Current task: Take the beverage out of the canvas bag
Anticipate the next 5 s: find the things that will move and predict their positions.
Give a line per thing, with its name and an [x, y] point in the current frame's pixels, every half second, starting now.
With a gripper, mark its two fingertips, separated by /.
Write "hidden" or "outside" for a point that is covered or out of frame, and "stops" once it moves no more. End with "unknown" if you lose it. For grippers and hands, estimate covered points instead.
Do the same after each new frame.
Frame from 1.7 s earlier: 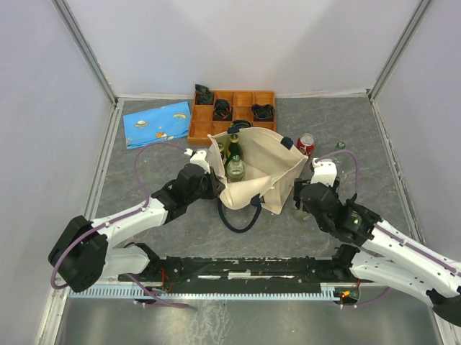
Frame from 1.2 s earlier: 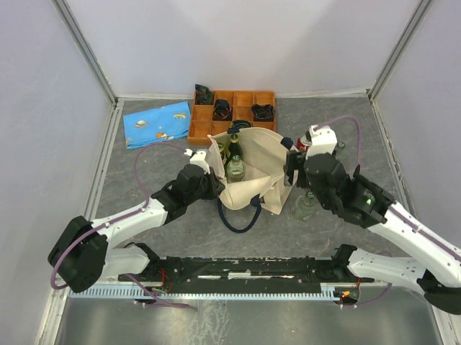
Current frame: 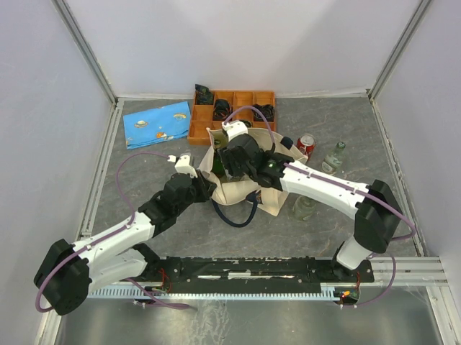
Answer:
clear glass bottle: [233, 168] [233, 168] [233, 168] [234, 166] [240, 162] hidden hidden hidden [278, 219] stops
robot's right gripper: [227, 166]/[243, 159] [227, 160]/[240, 154] [228, 158]/[235, 155] [229, 158]/[235, 155] [241, 140]/[249, 135] [262, 188]/[269, 181] [270, 203]/[277, 198] [274, 210]/[281, 206] [265, 210]/[286, 201] [247, 180]/[270, 168] [237, 150]/[248, 145]

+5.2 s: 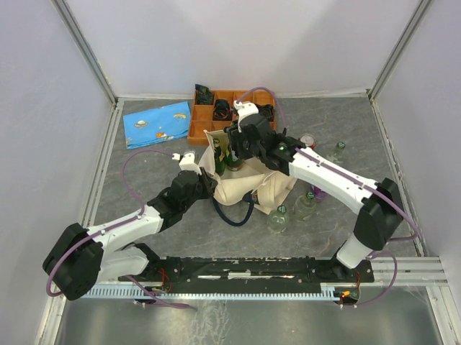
green glass bottle: [234, 153] [234, 153] [234, 153] [236, 154] [231, 146] [232, 196] [244, 220] [249, 224] stops
robot's right gripper: [231, 149]/[244, 145] [223, 143]/[239, 138] [229, 141]/[241, 138] [232, 141]/[238, 138] [228, 136]/[235, 131] [226, 191]/[232, 184] [241, 218]/[246, 211] [245, 217]/[251, 212] [240, 217]/[259, 203] [242, 167]/[254, 161] [223, 157]/[234, 152]

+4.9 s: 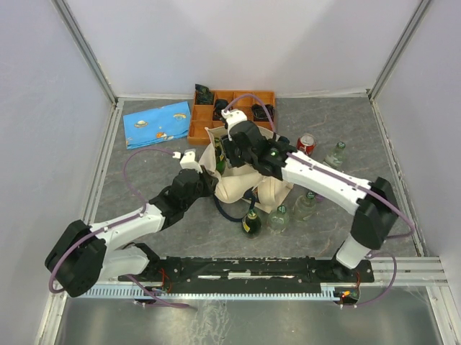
cream canvas bag: [248, 169] [247, 168] [247, 167] [246, 168] [240, 173] [217, 177] [211, 176] [212, 173] stops
green glass bottle: [251, 223] [251, 223] [251, 223] [251, 223] [250, 224] [245, 230] stops
green glass bottle: [219, 156] [217, 157] [217, 156] [218, 156] [214, 152] [231, 131] [263, 130] [281, 155] [276, 169] stops
robot's left gripper: [215, 179]/[216, 179] [212, 178]/[213, 178] [211, 177]/[212, 177] [211, 177]/[213, 177] [204, 179]/[205, 179] [177, 175]/[178, 174] [168, 176]/[182, 163] [161, 163]/[174, 152] [160, 166]/[176, 157] [156, 169]/[175, 160] [146, 166]/[168, 158]
robot's right gripper: [226, 157]/[235, 152] [208, 147]/[222, 141] [211, 145]/[222, 141] [213, 144]/[218, 141] [211, 145]/[217, 140] [224, 117]/[231, 110] [265, 108]/[273, 104] [278, 141]/[285, 138] [275, 154]/[282, 152] [273, 158]/[279, 156] [265, 157]/[288, 151]

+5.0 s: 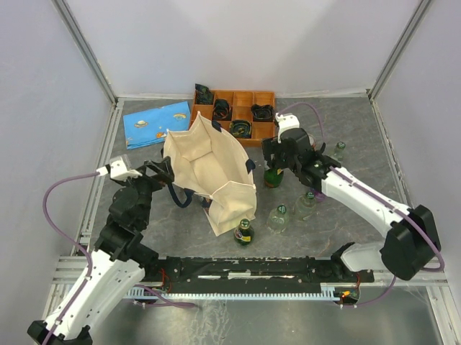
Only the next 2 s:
robot's left gripper: [146, 165]/[168, 157] [146, 154]/[169, 147] [134, 156]/[159, 147] [118, 161]/[143, 150] [117, 167]/[143, 155]
robot's right gripper: [266, 157]/[289, 151] [313, 119]/[343, 121] [378, 131]/[407, 147] [383, 163]/[412, 182] [390, 171]/[420, 191]

